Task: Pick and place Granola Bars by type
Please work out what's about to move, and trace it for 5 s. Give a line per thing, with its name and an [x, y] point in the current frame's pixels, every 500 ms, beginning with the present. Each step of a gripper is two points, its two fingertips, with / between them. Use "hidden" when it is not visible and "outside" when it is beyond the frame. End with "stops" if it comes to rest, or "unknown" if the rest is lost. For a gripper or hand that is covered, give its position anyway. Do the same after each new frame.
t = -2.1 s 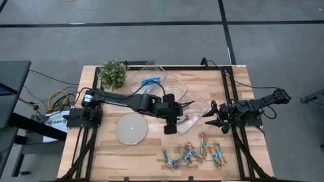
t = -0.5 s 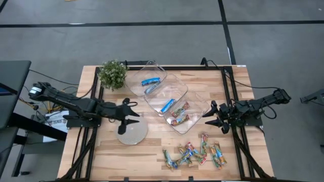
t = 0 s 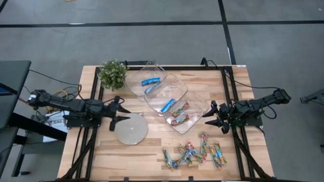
robot's left gripper: [131, 113]/[131, 118] [127, 110]/[127, 114] [126, 107]/[126, 112] [126, 113]/[125, 118] stops
robot's right gripper: [205, 123]/[202, 117] [205, 123]/[202, 117] [205, 123]/[202, 117] [205, 123]/[202, 117] [205, 123]/[202, 117] [205, 123]/[202, 117] [206, 119]/[203, 117] [207, 118]/[205, 116] [208, 131]/[209, 128] [213, 144]/[217, 141] [219, 150]/[224, 148]

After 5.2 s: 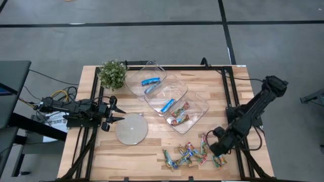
gold and blue granola bar: [220, 154] [220, 154] [219, 153] [217, 151] [213, 147] [206, 136] [200, 124] [196, 117] [188, 102] [175, 89] [169, 83]
robot's right gripper: [220, 151]/[225, 148] [219, 153]/[223, 149] [218, 153]/[220, 150] [218, 151]/[218, 151] [212, 147]/[212, 147] [205, 134]/[205, 134] [199, 119]/[199, 119] [196, 114]/[196, 114] [188, 99]/[188, 99] [175, 85]/[176, 85] [169, 81]/[170, 81]

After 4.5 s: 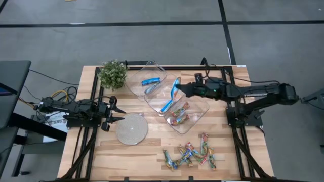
gold and blue granola bar: [175, 89] [169, 83] [167, 92] [166, 97] stops
robot's right gripper: [175, 85]/[176, 85] [169, 81]/[170, 81] [166, 92]/[166, 92] [165, 96]/[165, 96] [165, 96]/[167, 97] [162, 98]/[164, 99] [163, 113]/[165, 112] [175, 142]/[174, 139] [179, 150]/[178, 147] [173, 147]/[174, 144] [171, 143]/[172, 139]

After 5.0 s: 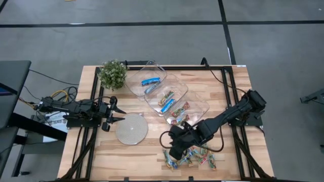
green and gold granola bar: [168, 159] [168, 159] [168, 159] [168, 159] [168, 159] hidden hidden hidden hidden hidden [151, 161]
robot's right gripper: [171, 143]/[172, 139] [170, 142]/[171, 138] [170, 138]/[172, 135] [169, 145]/[170, 141] [166, 149]/[168, 145] [167, 156]/[169, 153] [164, 160]/[169, 153] [164, 157]/[168, 151] [164, 157]/[167, 153] [165, 156]/[166, 154] [155, 160]/[155, 159]

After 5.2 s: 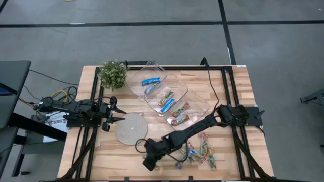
green and gold granola bar: [151, 161] [137, 156] [138, 155] [143, 150] [158, 135] [167, 124] [166, 114] [166, 92] [168, 84] [168, 87] [167, 93]
robot's right gripper: [148, 161]/[148, 160] [132, 155]/[132, 154] [133, 152]/[133, 152] [139, 150]/[139, 149] [155, 129]/[155, 129] [164, 122]/[164, 121] [162, 112]/[163, 112] [166, 83]/[166, 84] [168, 78]/[168, 79] [167, 87]/[168, 88] [165, 94]/[165, 95]

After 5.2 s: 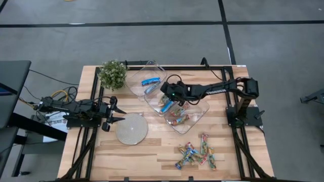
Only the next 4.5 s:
robot's right gripper: [165, 94]/[166, 95] [165, 94]/[167, 95] [164, 94]/[166, 95] [162, 95]/[163, 95] [173, 100]/[173, 100] [180, 118]/[180, 118] [195, 138]/[195, 138] [207, 141]/[207, 141] [217, 145]/[217, 145] [227, 142]/[227, 142]

